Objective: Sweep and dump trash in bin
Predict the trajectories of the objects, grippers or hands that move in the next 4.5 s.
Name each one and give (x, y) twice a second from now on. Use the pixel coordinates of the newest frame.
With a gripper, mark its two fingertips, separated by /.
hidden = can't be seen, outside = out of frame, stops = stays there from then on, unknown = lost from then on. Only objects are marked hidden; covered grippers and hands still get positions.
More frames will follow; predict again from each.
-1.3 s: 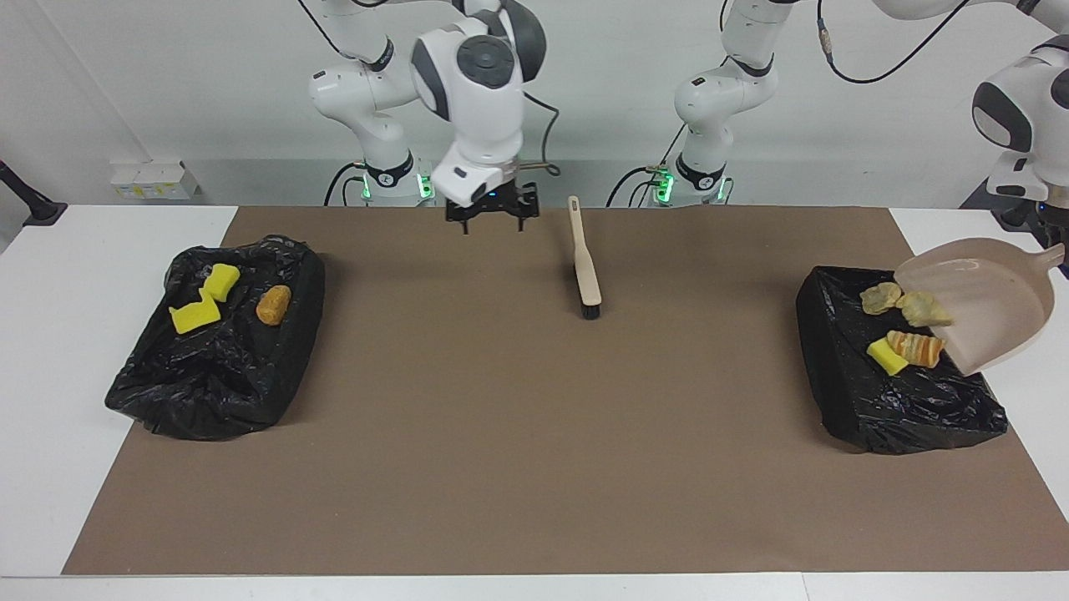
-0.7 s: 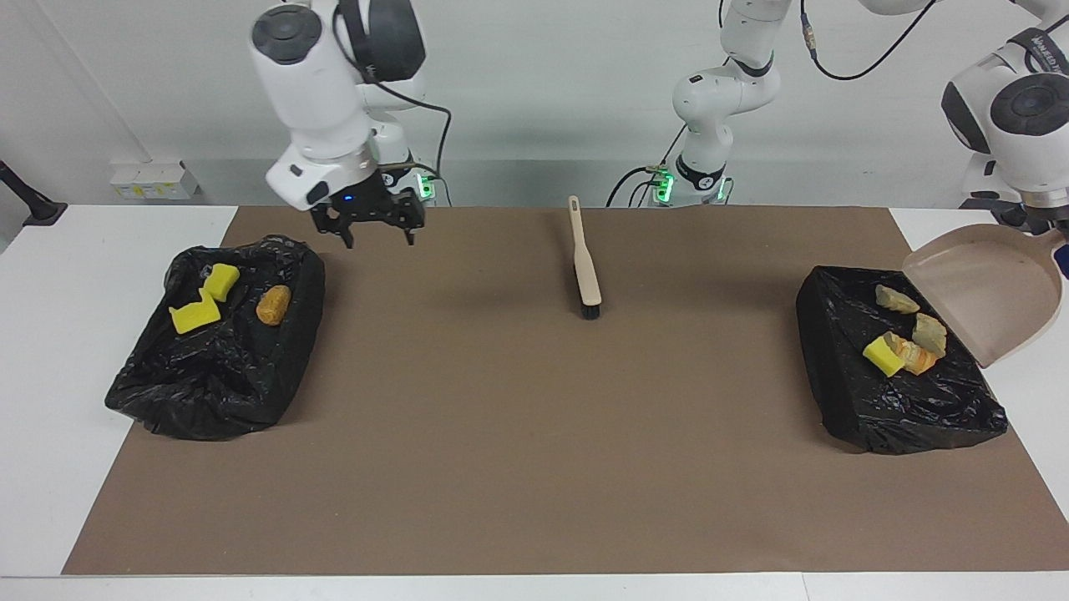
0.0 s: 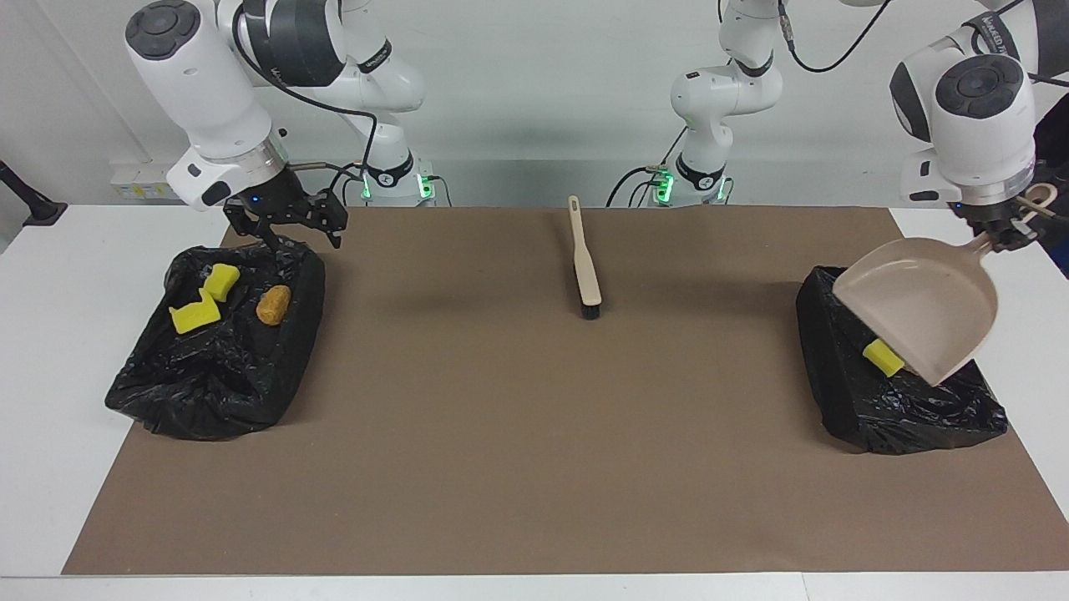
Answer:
beige dustpan: (924, 302) (808, 358) (710, 406) (664, 424) (624, 437) stops
robot's left gripper: (983, 234)/(1001, 246) (838, 287)/(856, 295) (712, 335)/(729, 338) (639, 361)/(655, 361) (600, 372)/(615, 371) (591, 377)/(623, 374) (637, 353)/(688, 355) (763, 263)/(824, 266) (806, 187)/(871, 192) (822, 198)/(888, 204)

